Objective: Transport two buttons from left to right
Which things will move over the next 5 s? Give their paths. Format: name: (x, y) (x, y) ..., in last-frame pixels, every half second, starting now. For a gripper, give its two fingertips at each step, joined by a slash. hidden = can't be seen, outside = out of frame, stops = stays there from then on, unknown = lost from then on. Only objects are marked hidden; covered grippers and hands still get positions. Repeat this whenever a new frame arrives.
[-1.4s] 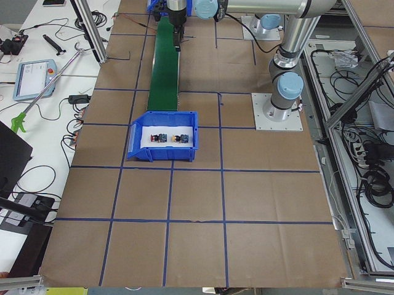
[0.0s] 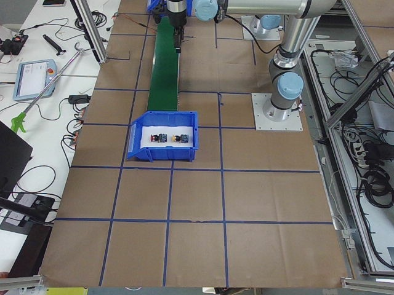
robot's left gripper: (179, 53)/(181, 41) (177, 62)/(179, 49) (177, 89)/(178, 74) (180, 112)/(181, 95) (180, 123)/(181, 107) (178, 132)/(179, 116) (176, 137)/(176, 122) (174, 140)/(175, 125) (176, 147)/(176, 131) stops

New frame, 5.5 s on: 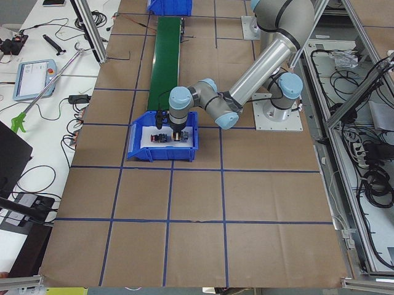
yellow push button: (180, 136) (178, 124) (175, 112) (171, 103) (166, 94) (164, 90) (163, 93) (163, 92) (164, 89) (164, 86) (164, 84)
robot's left gripper: (176, 140)/(176, 134) (178, 128)/(178, 122) (172, 119)/(173, 113) (164, 97)/(165, 92) (161, 89)/(162, 85) (162, 96)/(163, 92) (160, 98)/(161, 94) (155, 96)/(159, 84) (157, 84)/(161, 71) (156, 83)/(160, 70) (156, 106)/(159, 91)

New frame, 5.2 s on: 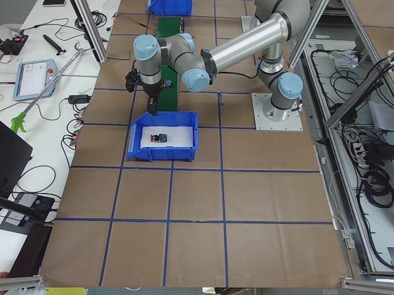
yellow push button: (164, 83) hidden hidden (165, 74) (165, 72) (165, 69) (165, 67) (165, 64) (166, 62) (166, 60) hidden
red push button: (159, 138) (159, 138) (159, 138) (159, 138) (159, 138) (159, 138) (159, 138) (157, 137) (157, 130) (158, 121) (160, 109)
robot's left gripper: (155, 114)/(158, 99) (155, 128)/(157, 112) (151, 135)/(154, 119) (151, 140)/(154, 125) (156, 144)/(158, 129) (158, 145)/(159, 130) (158, 144)/(160, 133) (157, 141)/(158, 134) (156, 138)/(157, 131) (158, 126)/(159, 118) (160, 115)/(161, 107)
robot's right gripper: outside outside outside outside outside outside outside (178, 1)/outside (171, 6)/outside (169, 10)/(171, 3) (169, 11)/(171, 3)

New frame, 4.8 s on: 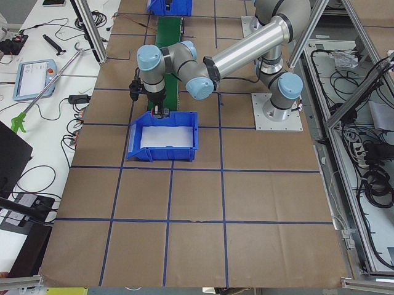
yellow push button: hidden hidden hidden hidden hidden (167, 44) (167, 42) (167, 39) (168, 36) (168, 34) (168, 32)
red push button: (160, 112) (161, 102) (161, 91) (161, 89) (161, 94) (160, 98) (160, 97) (161, 95) (161, 92) (161, 88) (161, 85)
robot's left gripper: (160, 118)/(161, 111) (159, 103)/(160, 96) (160, 91)/(161, 85) (163, 94)/(164, 88) (161, 103)/(162, 97) (160, 104)/(161, 98) (160, 102)/(161, 96) (157, 100)/(160, 88) (160, 87)/(163, 75) (169, 65)/(171, 52) (175, 53)/(177, 41)
robot's right gripper: (169, 11)/(171, 3) (169, 11)/(171, 4) (169, 11)/(171, 4) (168, 13)/(170, 6) (165, 16)/(168, 10) (162, 19)/(165, 13) (162, 19)/(164, 13) (163, 23)/(165, 17) (164, 26)/(167, 21) (166, 29)/(169, 24) (167, 32)/(169, 26)

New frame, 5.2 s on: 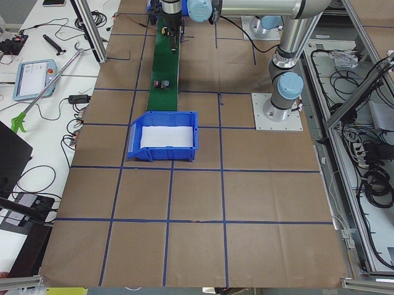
red push button: (161, 84) (162, 81) (162, 78) (163, 75) (163, 72) (163, 69) (163, 66) (164, 64) (164, 61) (164, 59) (164, 56)
robot's right gripper: (167, 32)/(170, 26) (168, 32)/(170, 25) (169, 32)/(171, 27) (171, 31)/(172, 27) (167, 12)/(167, 9) outside outside outside (182, 4)/(180, 2) (183, 6)/(181, 3) (181, 3)/outside

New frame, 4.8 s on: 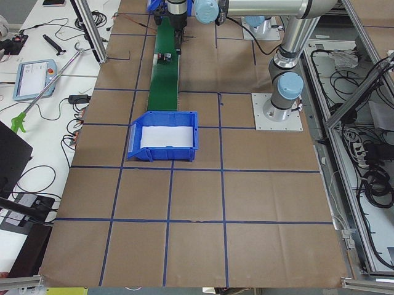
red push button: (164, 57) (164, 55) (164, 52) (165, 50) (165, 47) (165, 45) (166, 43) (166, 40) (166, 37) (166, 35) (166, 33)
robot's right gripper: (182, 5)/(180, 1) outside outside outside outside outside (169, 9)/(170, 2) (167, 14)/(168, 8) (166, 21)/(168, 14) (166, 25)/(168, 19) (166, 31)/(168, 25)

